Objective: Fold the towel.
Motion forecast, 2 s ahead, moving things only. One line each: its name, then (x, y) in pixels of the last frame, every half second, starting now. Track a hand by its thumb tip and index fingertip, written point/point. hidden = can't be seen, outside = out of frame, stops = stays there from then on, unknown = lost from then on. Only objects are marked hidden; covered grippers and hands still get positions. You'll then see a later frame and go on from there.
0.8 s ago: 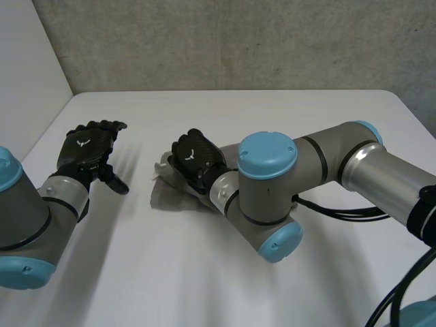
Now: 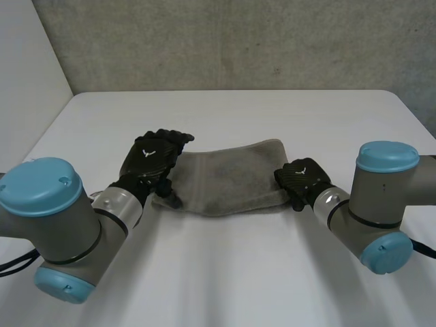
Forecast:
gray towel: (223, 179) (236, 192) (242, 204) (238, 205) (238, 205)
left black robot hand: (178, 205)/(192, 138) (172, 190)/(184, 117) (170, 178)/(180, 103) (199, 215)/(213, 148) (189, 160)/(202, 75)
right black robot hand: (296, 207)/(277, 177) (273, 194)/(253, 161) (240, 200)/(211, 166) (258, 215)/(235, 173) (284, 147)/(273, 89)

